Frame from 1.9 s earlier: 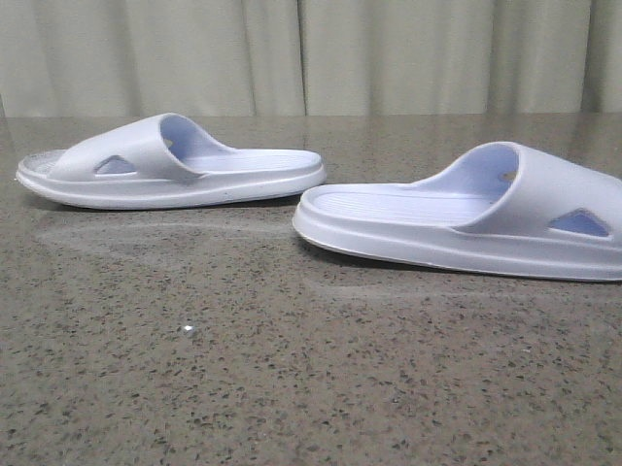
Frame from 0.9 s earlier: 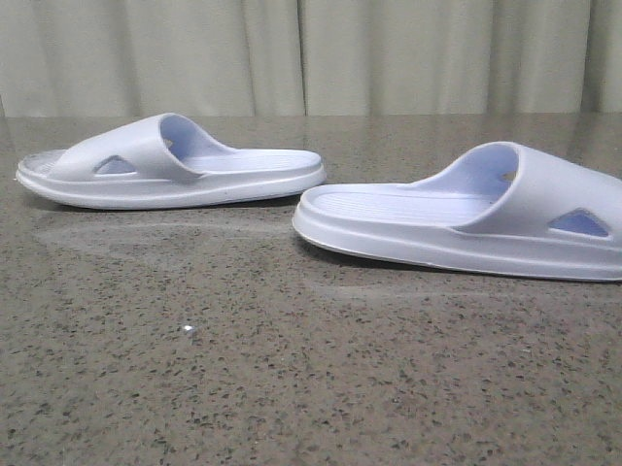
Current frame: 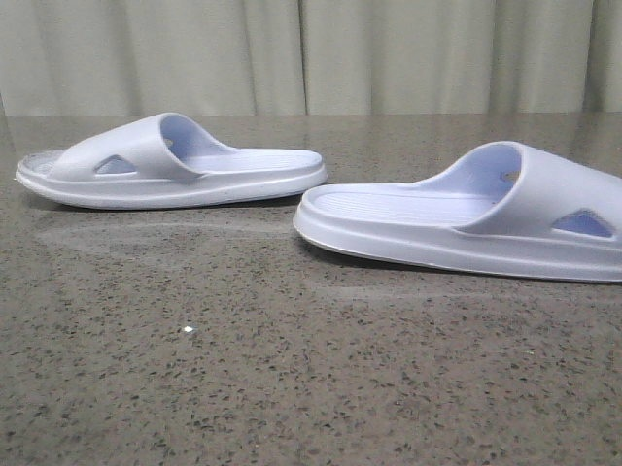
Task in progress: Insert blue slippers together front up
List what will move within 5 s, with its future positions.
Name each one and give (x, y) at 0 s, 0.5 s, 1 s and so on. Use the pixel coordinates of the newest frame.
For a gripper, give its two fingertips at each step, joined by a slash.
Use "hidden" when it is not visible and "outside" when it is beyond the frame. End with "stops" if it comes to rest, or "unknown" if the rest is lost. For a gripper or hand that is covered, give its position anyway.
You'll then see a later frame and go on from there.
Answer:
pale blue slipper: (171, 169) (171, 169) (171, 169) (171, 169) (171, 169) (171, 169) (171, 169) (171, 169) (171, 169) (160, 154) (151, 135)
pale blue slipper: (490, 218) (490, 218) (490, 218) (490, 218) (488, 217) (488, 217) (488, 217) (488, 216) (490, 216) (470, 143) (449, 68)
robot's left gripper: outside outside outside outside outside outside outside (25, 172)/(43, 157) (61, 189)/(76, 172) (77, 166)/(80, 163) (43, 112)/(45, 108)

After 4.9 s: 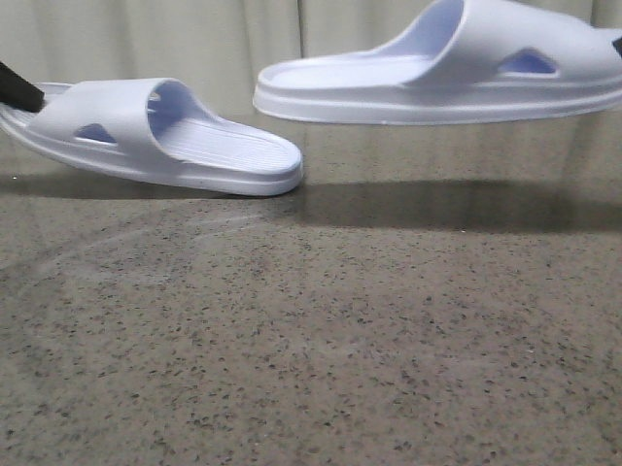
pale blue slipper: (149, 140) (161, 118) (179, 103) (202, 99) (218, 114) (228, 127) (233, 113) (224, 102) (226, 122) (236, 159) (236, 167)
pale blue slipper: (451, 70) (440, 61) (426, 62) (407, 77) (382, 84) (337, 99) (329, 93) (323, 92) (332, 116) (330, 125) (325, 123)
robot's left gripper: (48, 119)/(50, 116) (63, 106)/(65, 103) (89, 94)/(90, 90) (106, 94)/(107, 90) (133, 91)/(135, 87) (152, 92)/(154, 88) (151, 86)/(153, 82) (130, 55)/(131, 51) (142, 75)/(144, 71) (105, 96)/(130, 53) outside
robot's right gripper: outside (608, 31)/(610, 39) (540, 64)/(542, 71) (529, 79)/(531, 85) (505, 84)/(507, 90) (446, 117)/(448, 123) (425, 112)/(428, 118) (506, 80)/(516, 110) (514, 66)/(524, 97) (514, 67)/(524, 98) (526, 31)/(527, 34)

